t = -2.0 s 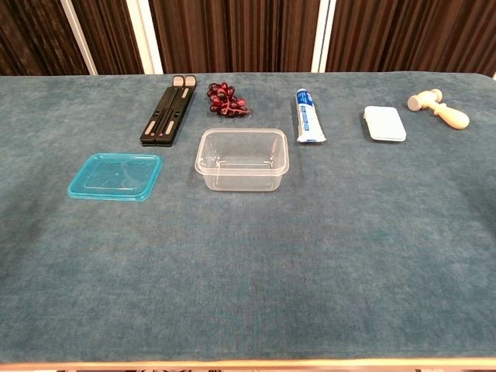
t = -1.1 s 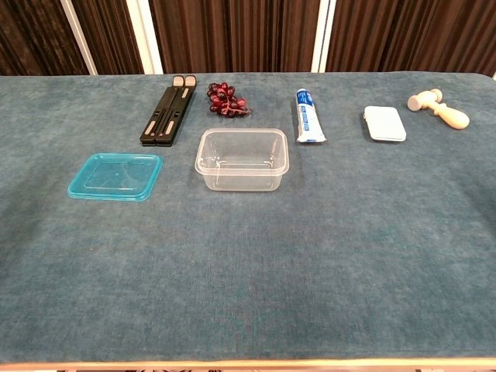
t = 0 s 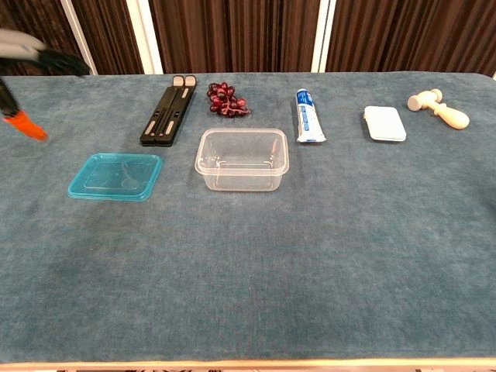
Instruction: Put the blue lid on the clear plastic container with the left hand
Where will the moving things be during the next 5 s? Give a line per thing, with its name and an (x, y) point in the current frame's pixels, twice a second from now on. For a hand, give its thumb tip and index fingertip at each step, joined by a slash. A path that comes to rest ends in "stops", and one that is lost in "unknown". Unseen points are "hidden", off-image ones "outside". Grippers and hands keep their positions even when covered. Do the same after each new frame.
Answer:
left robot hand: (46, 138)/(87, 72) (83, 167)/(126, 109) (93, 185)/(135, 128) (98, 194)/(140, 139) (103, 202)/(146, 147) (104, 202)/(146, 147) (104, 202)/(146, 146) (100, 199)/(143, 143) (100, 200)/(143, 144) (100, 202)/(144, 145) (98, 204)/(143, 147)

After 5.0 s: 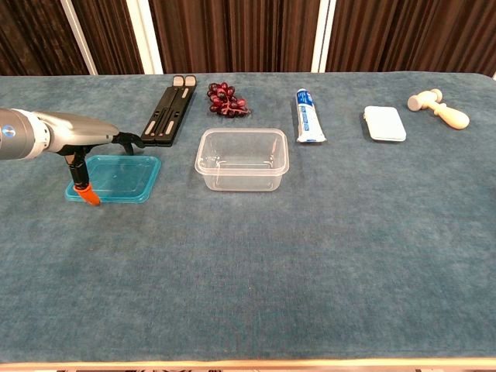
blue plastic lid: (113, 179) (113, 179) (113, 179) (111, 178) (113, 173) (133, 144) (182, 123) (234, 127) (241, 132) (242, 136) (240, 142)
left robot hand: (98, 204)/(143, 147) (99, 206)/(145, 150) (100, 206)/(146, 149) (97, 205)/(143, 148) (99, 199)/(143, 142) (119, 170)/(162, 113) (170, 149)/(208, 92) (225, 155)/(257, 97) (233, 160)/(263, 102) (234, 164)/(263, 107) (233, 170)/(262, 113)

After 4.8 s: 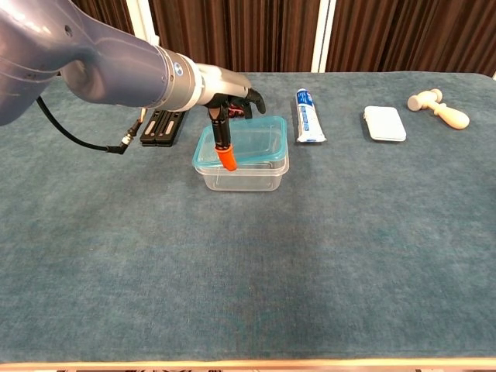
left robot hand: (233, 170)/(263, 112) (233, 171)/(261, 114) (233, 175)/(261, 118) (234, 176)/(262, 120) (236, 178)/(262, 121) (236, 178)/(261, 121) (236, 179)/(262, 121) (235, 178)/(262, 121) (233, 178)/(261, 120) (231, 172)/(264, 111) (248, 143)/(278, 97)

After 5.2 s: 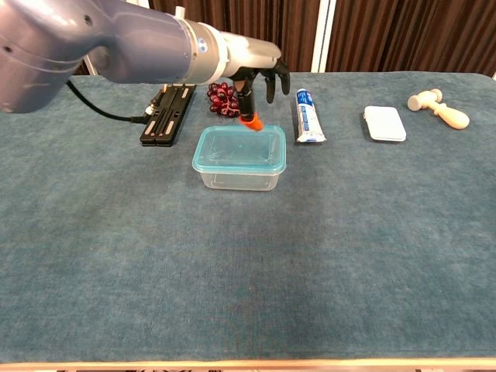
blue plastic lid: (239, 148) (239, 148) (239, 148) (239, 148) (241, 147) (243, 147) (239, 149) (239, 149) (239, 149) (240, 150) (250, 156)
left robot hand: (260, 128)/(286, 93) (277, 115)/(281, 117) (277, 117)/(280, 119) (272, 122)/(275, 125) (274, 129)/(277, 133) (274, 134)/(276, 137) (277, 129)/(279, 131) (274, 132)/(277, 135) (265, 150)/(268, 154) (270, 162)/(274, 164) (277, 170)/(280, 173)

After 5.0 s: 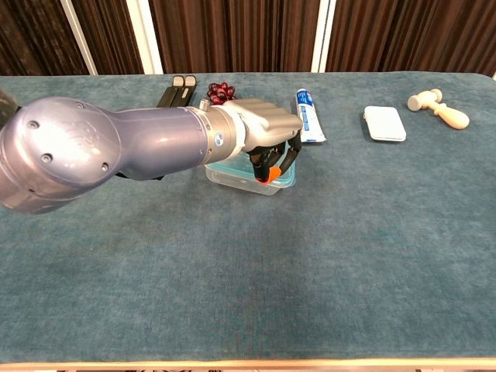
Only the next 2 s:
blue plastic lid: (250, 156) (246, 159) (239, 150) stops
left robot hand: (277, 170)/(280, 173) (273, 172)/(276, 175) (275, 146)/(278, 149) (172, 104)/(199, 52) (46, 109)/(73, 38)

